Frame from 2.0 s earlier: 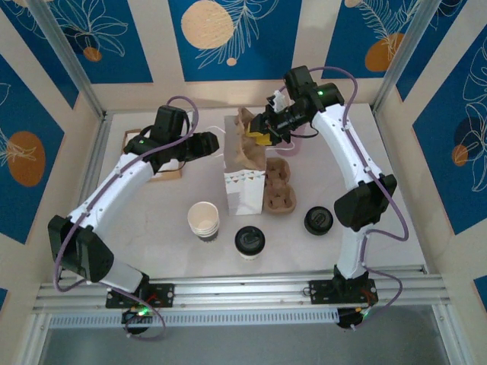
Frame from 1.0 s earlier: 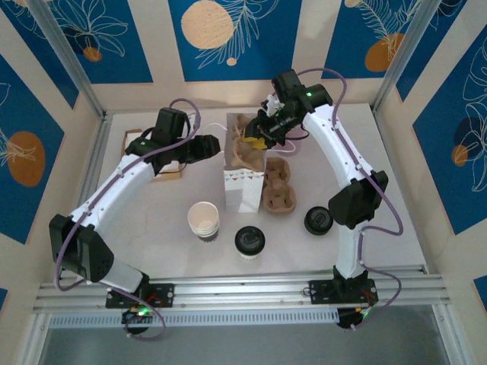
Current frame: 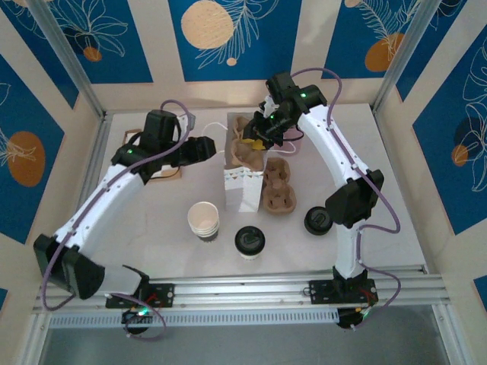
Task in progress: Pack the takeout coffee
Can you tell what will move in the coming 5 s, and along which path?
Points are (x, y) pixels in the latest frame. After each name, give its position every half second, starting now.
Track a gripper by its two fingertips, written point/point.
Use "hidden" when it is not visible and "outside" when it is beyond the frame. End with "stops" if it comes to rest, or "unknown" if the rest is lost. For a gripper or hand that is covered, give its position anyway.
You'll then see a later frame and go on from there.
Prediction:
brown pulp cup carrier: (247, 144) (247, 142) (246, 139) (246, 137) (246, 135) (247, 138) (247, 142) (246, 147) (248, 153) (247, 157) (246, 160)
robot's left gripper: (204, 152)/(215, 148) (211, 158)/(223, 158) (212, 160)/(225, 161) (214, 160)/(227, 162) (216, 164)/(228, 166) (218, 165)/(229, 167) (209, 159)/(226, 161) (193, 147)/(209, 145) (198, 141)/(212, 137) (200, 145)/(212, 141) (197, 150)/(208, 146)
robot's right gripper: (244, 142)/(251, 146) (244, 136)/(250, 140) (244, 134)/(251, 138) (245, 133)/(251, 137) (245, 131)/(251, 135) (243, 136)/(250, 140) (241, 141)/(249, 143) (242, 145)/(250, 147) (244, 153)/(252, 153) (241, 160)/(249, 160) (241, 163)/(249, 163)

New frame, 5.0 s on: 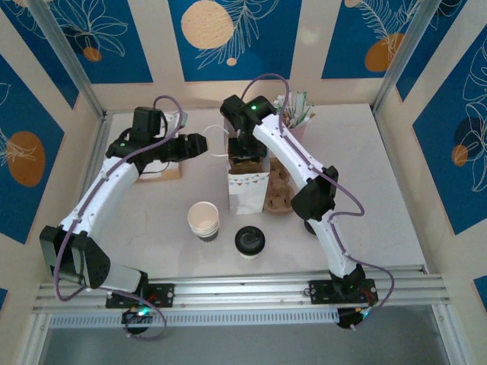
brown pulp cup carrier: (246, 160) (244, 168) (243, 176) (243, 178) (243, 181) stops
robot's left gripper: (197, 150)/(208, 146) (195, 152)/(205, 148) (195, 153)/(205, 149) (195, 152)/(205, 148) (194, 153)/(204, 149) (193, 152)/(203, 148) (183, 144)/(201, 138) (164, 143)/(184, 142) (174, 164)/(190, 157) (192, 184)/(213, 184) (181, 197)/(204, 198)
robot's right gripper: (241, 163)/(249, 163) (239, 169)/(247, 168) (238, 174)/(247, 172) (234, 173)/(250, 171) (233, 172)/(250, 169) (231, 158)/(251, 157) (231, 134)/(257, 133) (260, 144)/(289, 142) (294, 169)/(318, 171) (275, 188)/(296, 186) (256, 221)/(279, 205)

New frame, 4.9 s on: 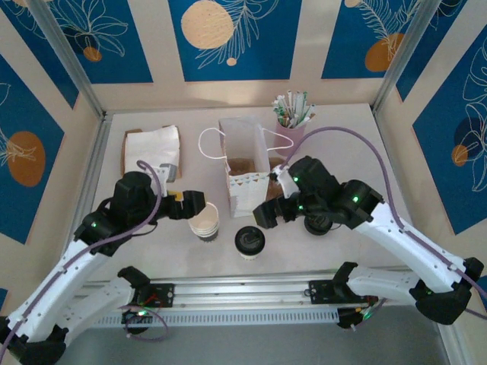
white coffee cup with black lid: (250, 243) (250, 243) (250, 243) (250, 243) (250, 243) (250, 243) (250, 243) (250, 243) (247, 235) (249, 208) (259, 164)
robot's left gripper: (183, 195)/(205, 196) (179, 199)/(203, 200) (178, 199)/(201, 200) (177, 199)/(201, 200) (175, 200)/(199, 201) (175, 200)/(199, 202) (175, 200)/(199, 202) (175, 200)/(199, 202) (172, 191)/(198, 192) (154, 128)/(179, 119) (185, 96)/(198, 90)
robot's right gripper: (257, 214)/(280, 201) (245, 238)/(268, 218) (242, 244)/(264, 223) (239, 246)/(260, 227) (240, 247)/(259, 229) (240, 248)/(260, 230) (242, 247)/(259, 231) (243, 245)/(259, 231) (244, 236)/(261, 223) (257, 207)/(274, 198) (271, 160)/(289, 156)

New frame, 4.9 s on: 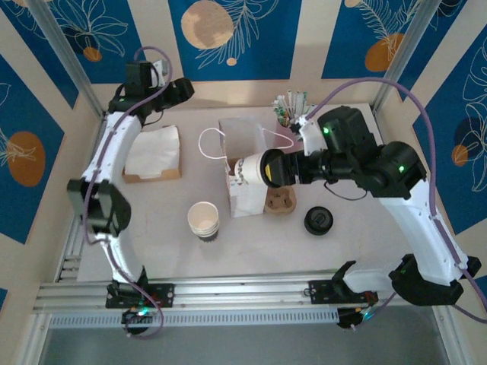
brown pulp cup carrier: (243, 182) (243, 182) (244, 188) (245, 193) (246, 200) (246, 207) (246, 208) (246, 208) (246, 208) hidden hidden
white patterned paper bag: (246, 167) (246, 167) (247, 173) (248, 179) (248, 186) (247, 194) (247, 196) stops
white coffee cup with black lid: (259, 169) (257, 143) (256, 149) (255, 154) (253, 165) (250, 179) (251, 186) (252, 191) (253, 197) (252, 200) (250, 203)
robot's left gripper: (175, 96)/(191, 89) (215, 106)/(226, 102) (225, 129)/(235, 126) (224, 138)/(234, 136) (213, 154)/(224, 152) (199, 156)/(210, 153) stops
robot's right gripper: (270, 171)/(288, 165) (264, 142)/(283, 140) (259, 142)/(278, 139) (254, 155)/(273, 149) (246, 161)/(265, 154) (243, 180)/(261, 171) (245, 188)/(262, 178) (245, 190)/(263, 181) (245, 194)/(262, 185) (246, 198)/(263, 188) (242, 205)/(258, 194)

